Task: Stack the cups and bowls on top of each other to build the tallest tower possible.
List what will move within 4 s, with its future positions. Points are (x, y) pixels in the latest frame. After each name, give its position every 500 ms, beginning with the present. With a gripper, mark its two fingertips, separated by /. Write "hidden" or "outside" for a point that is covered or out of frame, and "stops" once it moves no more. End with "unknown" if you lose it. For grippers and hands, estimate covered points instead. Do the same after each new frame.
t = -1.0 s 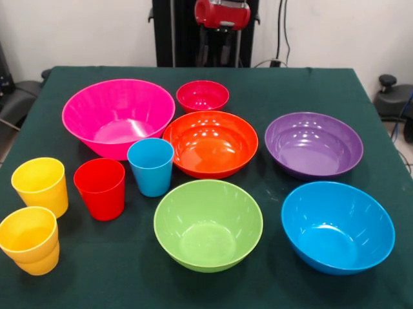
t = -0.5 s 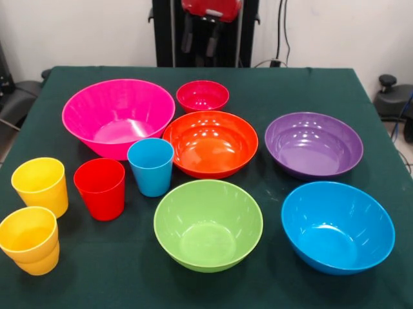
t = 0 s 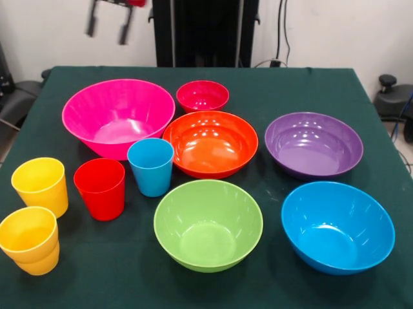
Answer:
gripper: (107, 42)/(84, 36) (19, 33)/outside (2, 53)/outside (27, 83)/(0, 78) (47, 119)/(21, 115) (47, 127)/(24, 124) (31, 121)/(8, 116) outside (1, 97)/outside

